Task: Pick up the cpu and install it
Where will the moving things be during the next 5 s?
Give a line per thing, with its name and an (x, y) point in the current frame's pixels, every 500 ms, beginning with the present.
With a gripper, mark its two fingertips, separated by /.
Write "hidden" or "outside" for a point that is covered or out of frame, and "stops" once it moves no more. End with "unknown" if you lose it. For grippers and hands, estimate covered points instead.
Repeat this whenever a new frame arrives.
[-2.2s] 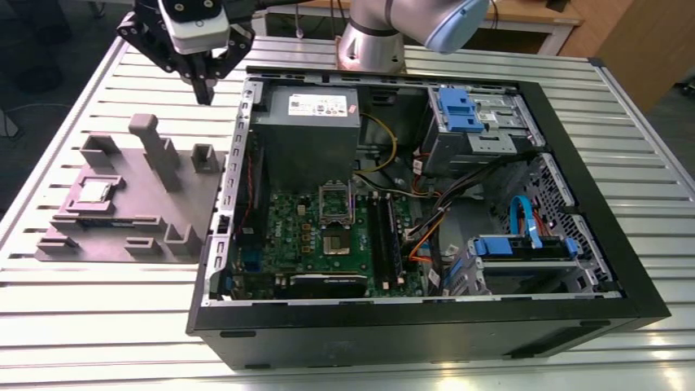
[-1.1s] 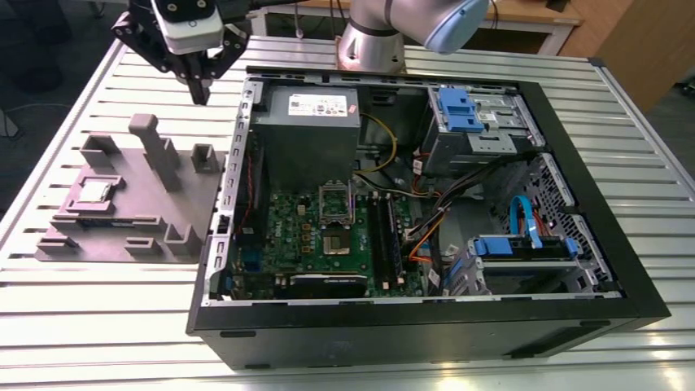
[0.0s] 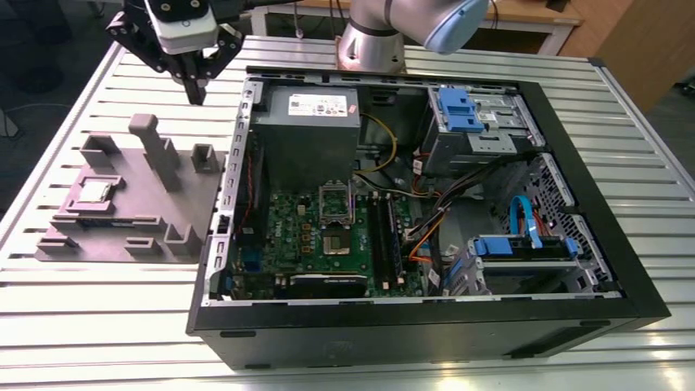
gripper: (200, 105)/(200, 105) (198, 106)/(198, 105) (196, 106)/(195, 105) (194, 106)/(193, 106) (192, 106)/(191, 106) (190, 106)/(189, 106) (188, 106)/(187, 106) (186, 106)/(185, 106) (184, 106)/(183, 106) (181, 106)/(181, 106) (172, 106)/(171, 106)

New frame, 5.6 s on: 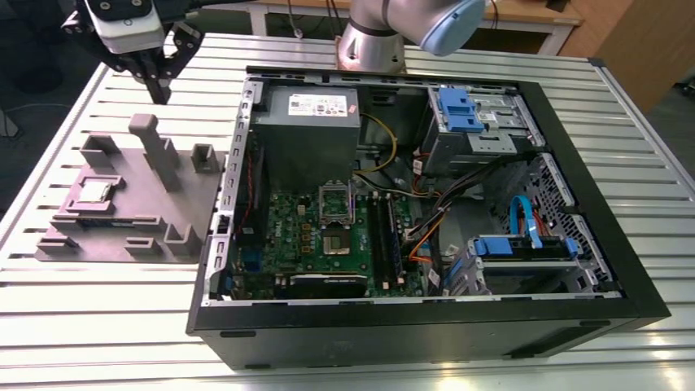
gripper: (165, 106)/(164, 106) (157, 106)/(157, 106) (149, 106)/(149, 106) (144, 106)/(143, 106) (143, 106)/(142, 106) (142, 106)/(142, 106) (142, 106)/(142, 106) (142, 106)/(142, 106) (138, 106)/(137, 106) (129, 106)/(129, 106) (124, 106)/(124, 106)

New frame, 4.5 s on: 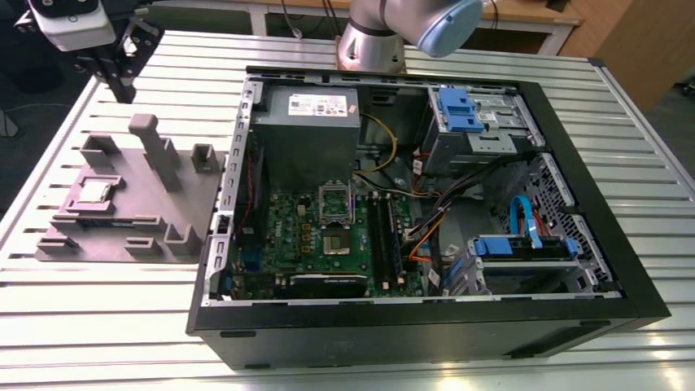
gripper: (129, 106)/(129, 106) (124, 106)/(124, 106) (123, 107)/(123, 107) (123, 107)/(122, 107) (122, 107)/(121, 107) (120, 107)/(119, 107) (118, 107)/(117, 107) (113, 108)/(112, 107) (106, 108)/(106, 108) (103, 108)/(102, 108) (100, 109)/(99, 109)

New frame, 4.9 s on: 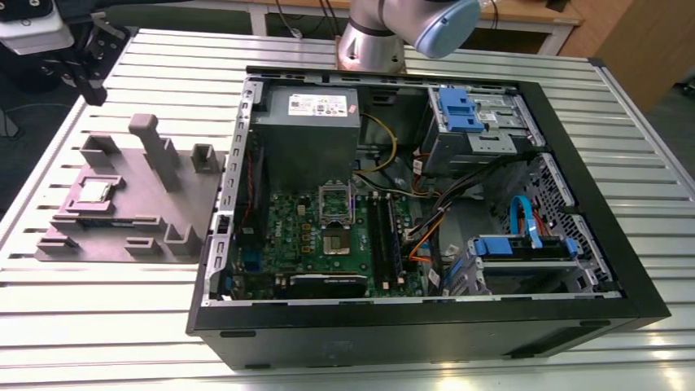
gripper: (100, 109)/(100, 109) (97, 109)/(97, 109) (94, 109)/(94, 109) (91, 110)/(91, 110) (88, 110)/(87, 110) (82, 110)/(81, 110) (70, 110)/(69, 110) (59, 111)/(58, 111) (52, 111)/(52, 111) (48, 111)/(47, 111) (44, 112)/(43, 111)

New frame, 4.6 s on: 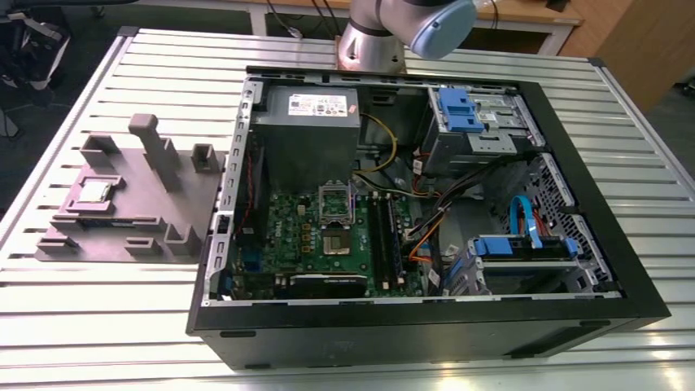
gripper: (47, 111)/(46, 111) (43, 112)/(42, 112) (40, 112)/(40, 112) (36, 112)/(35, 112) (30, 112)/(29, 112) (27, 112)/(27, 112) (27, 112)/(26, 112) (27, 112)/(26, 112) (29, 112)/(25, 112) (37, 113)/(16, 111) (45, 112)/(5, 110)

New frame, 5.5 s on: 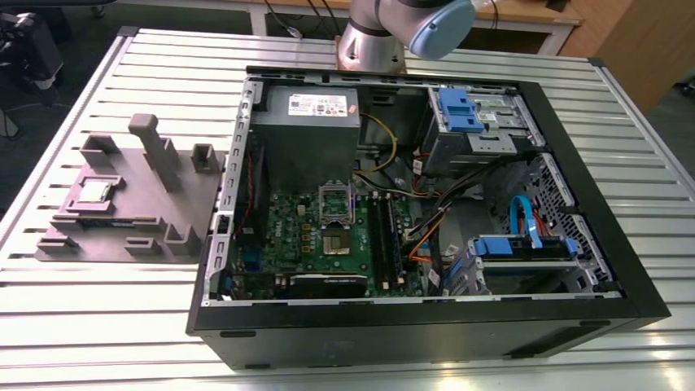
gripper: (52, 111)/outside (52, 111)/outside (52, 110)/outside (52, 111)/outside (53, 112)/outside (54, 112)/outside (55, 114)/outside (56, 116)/outside (57, 117)/(0, 115) (58, 118)/(1, 116) (61, 122)/(5, 120)

